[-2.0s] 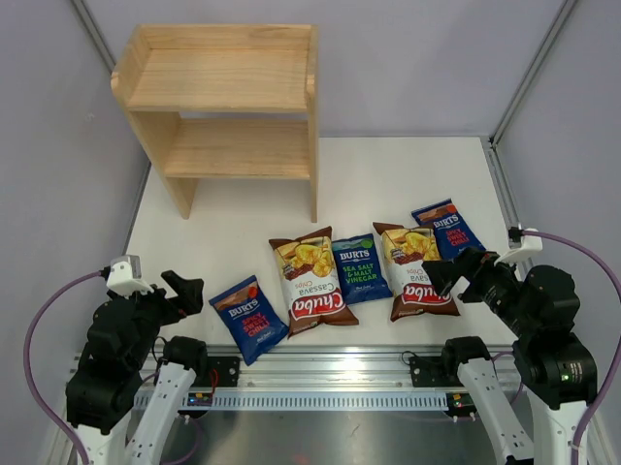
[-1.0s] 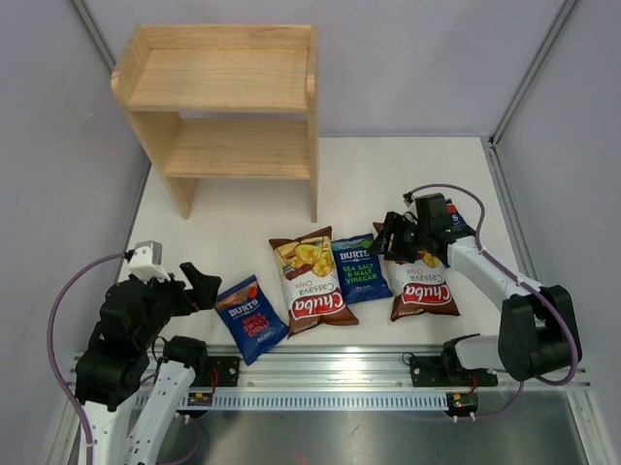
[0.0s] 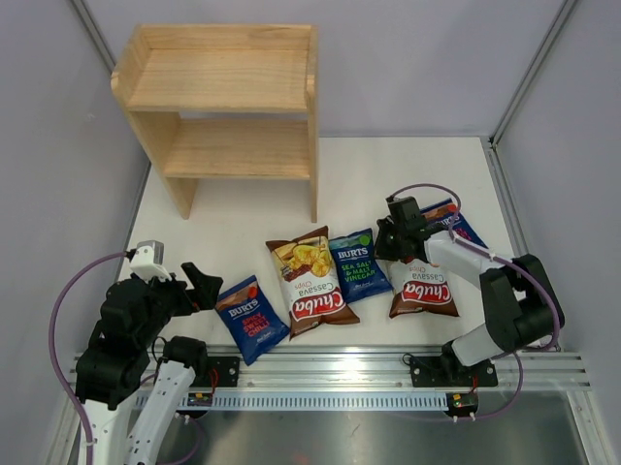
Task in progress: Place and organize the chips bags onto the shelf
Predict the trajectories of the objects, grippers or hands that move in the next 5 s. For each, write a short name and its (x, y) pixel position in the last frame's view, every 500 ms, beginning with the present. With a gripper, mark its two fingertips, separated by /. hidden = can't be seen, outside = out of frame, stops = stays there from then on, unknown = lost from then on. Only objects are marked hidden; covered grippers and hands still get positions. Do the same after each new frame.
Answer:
blue Burts sea salt and vinegar chips bag: (359, 265) (370, 236) (391, 201) (398, 187) (389, 190) (380, 209) (371, 260) (367, 301) (370, 302) (366, 294) (370, 278)
robot's left gripper: (187, 282)/(220, 278) (219, 266)/(245, 263) (302, 249)/(319, 260) (356, 217)/(368, 234) (369, 209)/(375, 223) (365, 223)/(365, 226) (340, 284)/(339, 289) (337, 311)/(336, 315) (345, 303)/(343, 307) (345, 302)/(344, 307) (330, 248)/(333, 290)
robot's right gripper: (372, 256)/(372, 256) (383, 227)/(383, 227) (412, 194)/(412, 194) (420, 192)/(420, 192) (409, 193)/(409, 193) (409, 195)/(410, 204) (407, 265)/(423, 235) (383, 299)/(388, 270) (390, 305)/(391, 273) (381, 290)/(383, 281) (388, 277)/(388, 277)

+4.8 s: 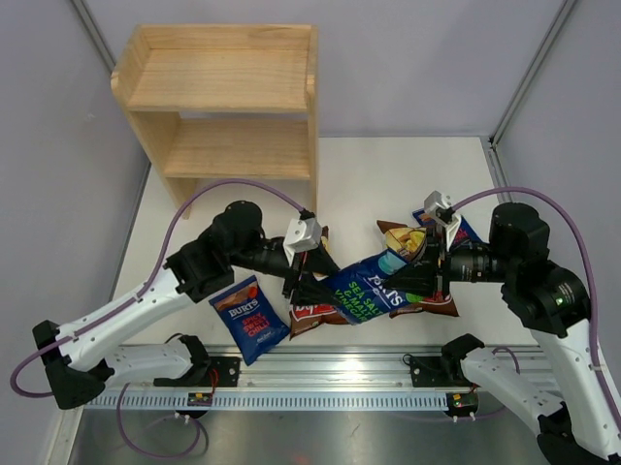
blue Burts sea salt and vinegar chips bag: (371, 286) (369, 265) (360, 264) (352, 262) (345, 253) (335, 241) (263, 160) (196, 85) (186, 71) (176, 69) (169, 73)
robot's left gripper: (345, 278)/(342, 300) (301, 238)/(311, 278) (328, 257)/(319, 297) (322, 257)/(313, 297) (340, 272)/(337, 290) (330, 263)/(331, 270) (231, 134)/(233, 132) (198, 107)/(197, 100) (190, 86)/(189, 77) (181, 90)/(180, 80) (172, 97)/(171, 74)
robot's right gripper: (385, 282)/(385, 282) (391, 258)/(391, 258) (374, 250)/(374, 250) (373, 253)/(373, 253) (366, 245)/(366, 245) (367, 234)/(382, 213) (426, 203)/(462, 195) (415, 212)/(450, 205) (415, 216)/(449, 208) stops

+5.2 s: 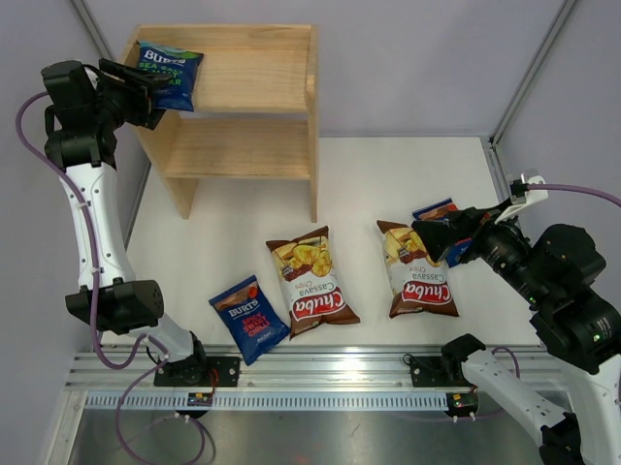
robot's left gripper: (167, 99)/(167, 75) (160, 100)/(165, 78) (153, 103)/(161, 80) (150, 107)/(155, 94) (160, 103)/(162, 93) (158, 100)/(158, 89) (147, 99)/(146, 89) (151, 96)/(149, 86) (153, 103)/(147, 74) (145, 115)/(141, 75) (134, 172)/(151, 144)
robot's right gripper: (415, 221)/(448, 211) (414, 221)/(447, 212) (414, 221)/(447, 212) (412, 222)/(444, 212) (411, 222)/(444, 212) (411, 223)/(443, 213) (411, 223)/(443, 213) (411, 224)/(443, 214) (411, 225)/(443, 215) (406, 225)/(437, 215) (365, 229)/(386, 217)

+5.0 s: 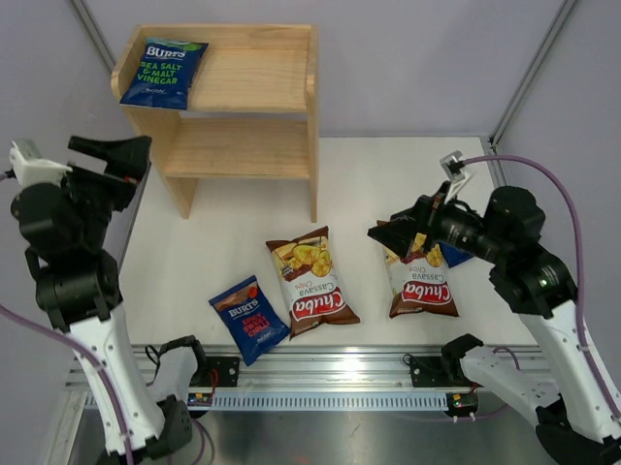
blue Burts spicy sweet chilli chips bag: (248, 319) (248, 319) (248, 319) (248, 320) (247, 329) (246, 333) (246, 335) (245, 281) (262, 208) (290, 165) (273, 172)
robot's left gripper: (131, 165)/(146, 135) (156, 263)/(189, 250) (146, 279)/(183, 265) (153, 279)/(191, 269) (159, 279)/(196, 270) (161, 279)/(198, 271) (162, 279)/(199, 272) (160, 279)/(197, 273) (198, 248)/(222, 246) (258, 236)/(248, 241) (276, 229)/(258, 234)
robot's right gripper: (370, 229)/(391, 217) (269, 275)/(290, 263) (242, 290)/(265, 275) (240, 295)/(255, 276) (244, 298)/(248, 292) (239, 301)/(246, 290) (240, 302)/(240, 302) (245, 282)/(245, 282) (286, 179)/(286, 179) (303, 150)/(303, 150) (282, 153)/(282, 153)

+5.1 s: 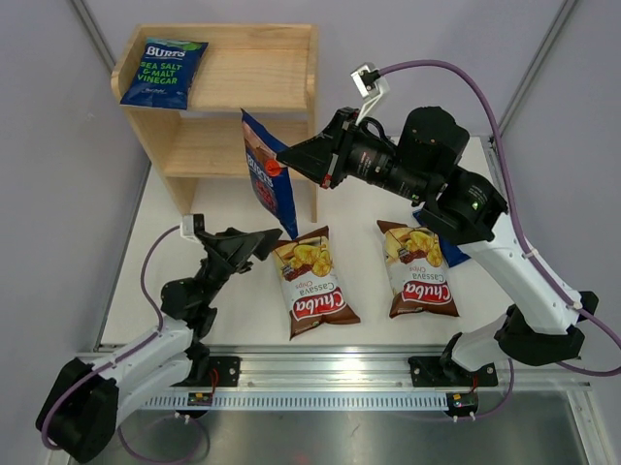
blue Burts spicy sweet chilli chips bag: (271, 172) (258, 187) (259, 197) (262, 201) (263, 204) (264, 194) (251, 156) (231, 105) (224, 82) (228, 77) (224, 74)
robot's left gripper: (279, 229)/(263, 231) (285, 221)/(268, 222) (273, 222)/(258, 226) (264, 223)/(253, 227) (255, 225)/(248, 229) (252, 223)/(248, 226) (245, 183)/(244, 183) (225, 123)/(224, 118) (219, 89)/(217, 82) (228, 79)/(227, 73) (220, 83)/(219, 76)
robot's right gripper: (280, 154)/(280, 154) (268, 165)/(268, 165) (291, 171)/(291, 171) (300, 183)/(300, 183) (319, 179)/(319, 179) (320, 176)/(331, 173) (376, 182)/(400, 177) (389, 197)/(413, 191) (402, 207)/(427, 201) (415, 212)/(439, 206) (415, 213)/(440, 206)

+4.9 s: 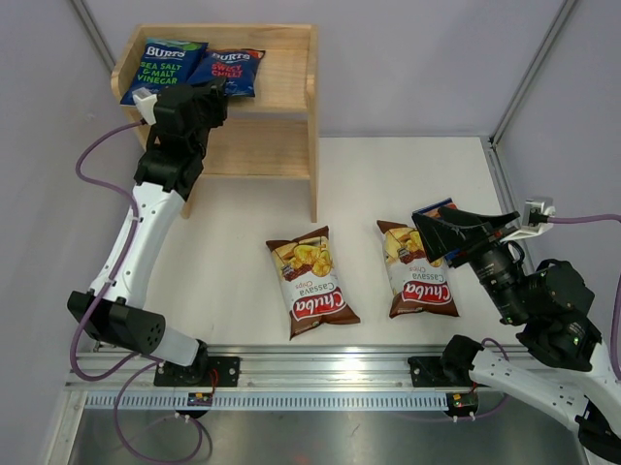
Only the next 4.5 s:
robot's left gripper: (222, 84)/(221, 78) (219, 85)/(218, 68) (214, 99)/(215, 57) (217, 100)/(219, 56) (218, 101)/(217, 57) (219, 130)/(221, 87) (221, 129)/(222, 87) (225, 128)/(226, 87) (226, 119)/(226, 77) (203, 118)/(208, 75)
robot's right gripper: (415, 213)/(440, 206) (418, 214)/(443, 208) (419, 214)/(444, 208) (421, 215)/(445, 209) (422, 216)/(446, 210) (425, 217)/(448, 211) (431, 220)/(453, 213) (433, 223)/(454, 216) (433, 225)/(455, 219) (379, 215)/(416, 210)

